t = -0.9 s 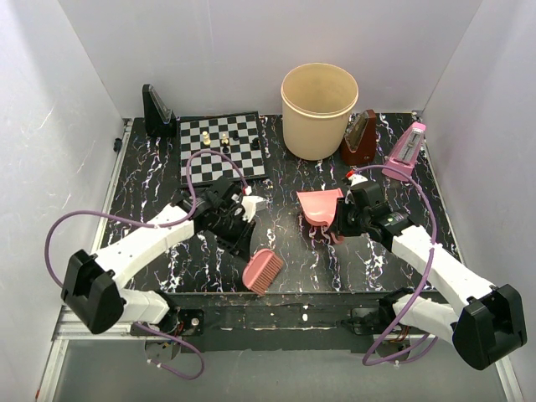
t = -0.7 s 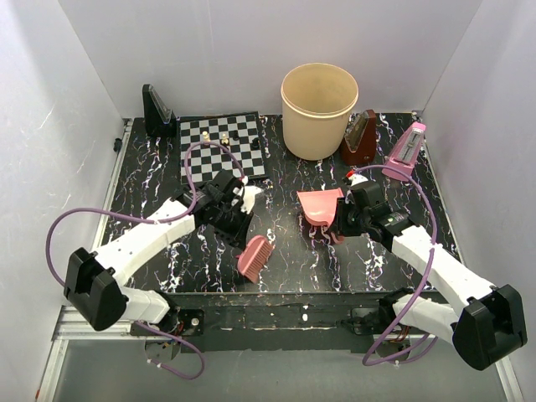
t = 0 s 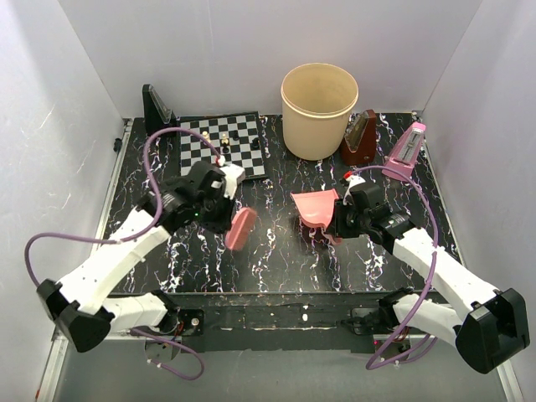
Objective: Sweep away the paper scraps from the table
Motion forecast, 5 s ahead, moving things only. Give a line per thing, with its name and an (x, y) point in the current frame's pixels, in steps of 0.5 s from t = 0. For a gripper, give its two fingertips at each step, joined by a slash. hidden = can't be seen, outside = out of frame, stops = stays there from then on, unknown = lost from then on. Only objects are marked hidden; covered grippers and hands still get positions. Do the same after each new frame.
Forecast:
pink hand brush: (238, 227) (243, 226) (248, 225) (239, 212) (253, 221) (269, 226) (252, 235) (241, 228) (242, 211) (265, 217) (242, 221)
pink dustpan: (317, 211) (317, 215) (317, 218) (303, 236) (293, 235) (296, 234) (301, 231) (298, 239) (285, 246) (279, 243) (281, 228)
magenta paper scrap: hidden hidden (240, 219) hidden hidden hidden (280, 222) (271, 221) (271, 221) (276, 230) (279, 224)
robot's left gripper: (228, 226)/(229, 227) (219, 231)/(221, 232) (245, 213)/(247, 213) (221, 192)/(223, 192) (245, 213)/(247, 214) (264, 215)/(265, 215) (241, 225)/(243, 225) (229, 221)/(231, 221) (241, 197)/(243, 197) (269, 204)/(271, 204) (248, 201)/(250, 202)
robot's right gripper: (328, 229)/(333, 229) (326, 228)/(332, 228) (329, 234)/(335, 234) (313, 255)/(318, 253) (309, 250)/(314, 248) (309, 249)/(314, 246) (317, 246)/(323, 244) (317, 255)/(323, 252) (302, 259)/(307, 256) (297, 255)/(302, 252) (302, 256)/(307, 252)

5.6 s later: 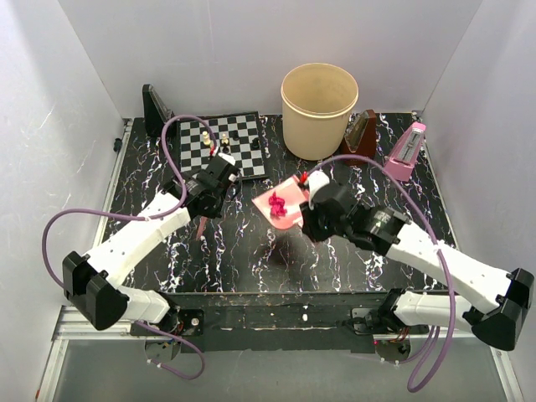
pink hand brush: (204, 223) (203, 227) (206, 227) (206, 227) (206, 227) (206, 227) (206, 227) (206, 227) (207, 227) (217, 222) (252, 209)
pink dustpan: (283, 205) (293, 122) (308, 69) (313, 75) (297, 81) (298, 155) (307, 200) (311, 194) stops
magenta paper scrap: (277, 205) (292, 128) (307, 71) hidden hidden hidden hidden hidden hidden hidden hidden
robot's left gripper: (205, 208)/(207, 209) (204, 212)/(206, 212) (206, 213)/(208, 213) (207, 212)/(209, 213) (206, 212)/(208, 213) (206, 212)/(208, 213) (206, 212)/(208, 213) (206, 212)/(208, 213) (206, 212)/(208, 213) (213, 211)/(215, 211) (227, 176)/(257, 172)
robot's right gripper: (304, 229)/(309, 225) (302, 134)/(309, 133) (319, 90)/(321, 94) (324, 91)/(322, 96) (312, 110)/(312, 112) (307, 194)/(312, 194) (319, 218)/(325, 218) (307, 192)/(331, 190) (322, 226)/(345, 225) (325, 220)/(347, 219) (327, 219)/(348, 218)

